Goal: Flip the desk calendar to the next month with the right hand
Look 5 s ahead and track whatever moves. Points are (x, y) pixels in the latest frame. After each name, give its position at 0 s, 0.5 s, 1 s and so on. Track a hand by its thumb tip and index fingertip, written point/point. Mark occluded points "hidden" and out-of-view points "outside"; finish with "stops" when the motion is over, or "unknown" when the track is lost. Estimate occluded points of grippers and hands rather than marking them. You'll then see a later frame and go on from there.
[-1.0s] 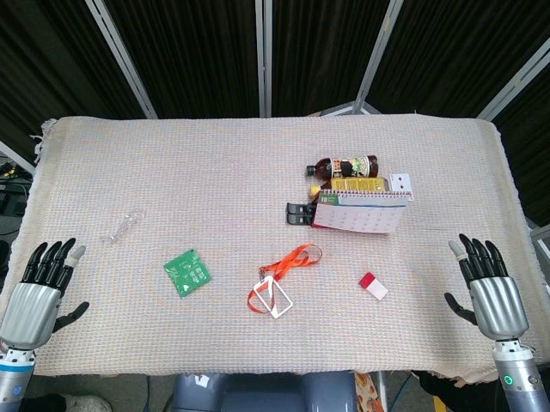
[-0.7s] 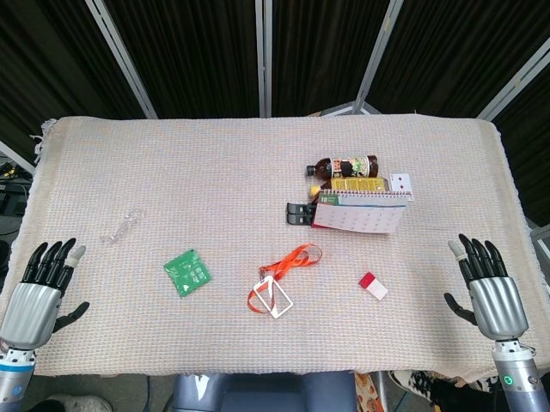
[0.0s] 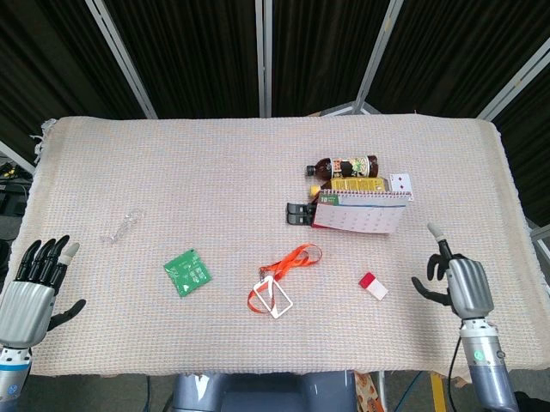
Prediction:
spiral desk calendar: (360, 211) (360, 211) (360, 210) (360, 210) (358, 205) (346, 204) (346, 198) stops
black stapler: (302, 215) (302, 215) (302, 215) (302, 215) (302, 216) (290, 212) stops
right robot hand: (413, 279)/(431, 225) (376, 269)/(387, 224) (371, 264)/(382, 225) (372, 260)/(384, 223) (363, 255)/(378, 216) (339, 248)/(349, 213) (365, 211)/(368, 182) (368, 196)/(385, 150) (369, 199)/(386, 150) (366, 199)/(382, 148) (405, 239)/(417, 185)

